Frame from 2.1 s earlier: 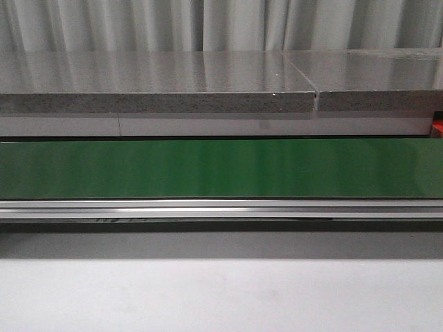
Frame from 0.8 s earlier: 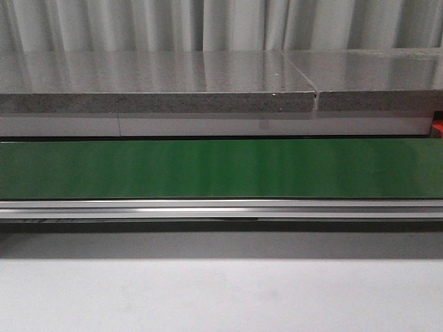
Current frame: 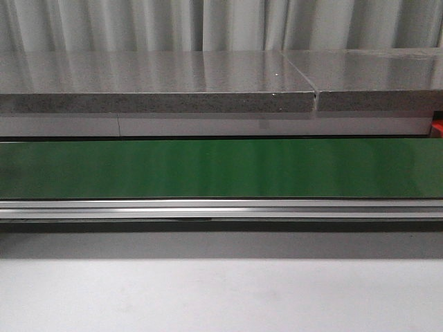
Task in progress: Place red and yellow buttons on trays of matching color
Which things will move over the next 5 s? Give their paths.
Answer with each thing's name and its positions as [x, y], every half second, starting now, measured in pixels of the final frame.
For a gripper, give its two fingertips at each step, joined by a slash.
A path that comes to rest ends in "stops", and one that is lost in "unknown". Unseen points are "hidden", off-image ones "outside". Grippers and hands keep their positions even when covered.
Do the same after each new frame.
red mushroom push button: hidden hidden hidden [3, 141] [15, 141] [37, 140] [62, 140] [88, 140] [116, 140] [144, 139] [171, 139]

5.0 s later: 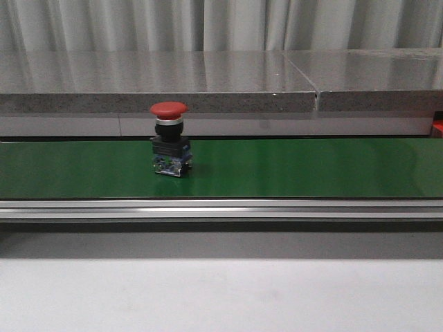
red mushroom push button: [171, 139] [195, 139] [219, 139] [244, 138] [271, 138] [300, 138] [329, 138] [356, 138] [384, 138] [410, 138] [437, 138]
yellow mushroom push button: hidden hidden hidden hidden hidden hidden [33, 140] [48, 140] [74, 140] [100, 140] [126, 140]

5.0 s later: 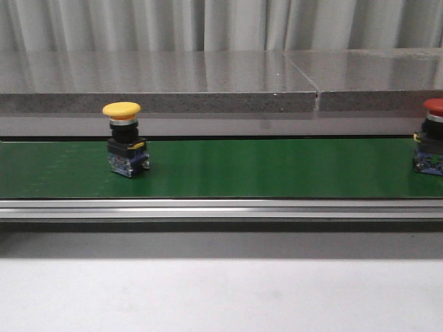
yellow mushroom push button: [126, 140] [151, 139] [177, 139] [202, 139] [227, 139] [253, 139] [278, 138] [304, 138] [331, 138] [359, 138] [391, 132]
robot's right gripper: outside outside outside outside outside outside outside outside outside [428, 93]/outside [364, 135]/[407, 131]

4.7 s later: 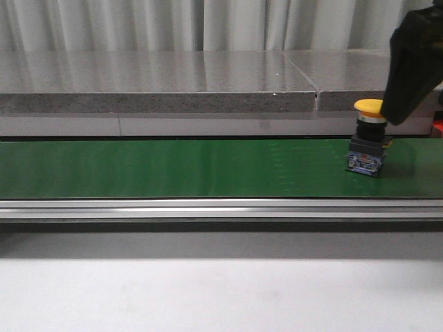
yellow mushroom push button: [370, 138] [405, 128] [433, 120] hidden hidden hidden hidden hidden hidden hidden hidden
robot's right gripper: [393, 113]/[439, 108] [370, 136]/[396, 133] outside outside outside outside outside outside outside outside outside

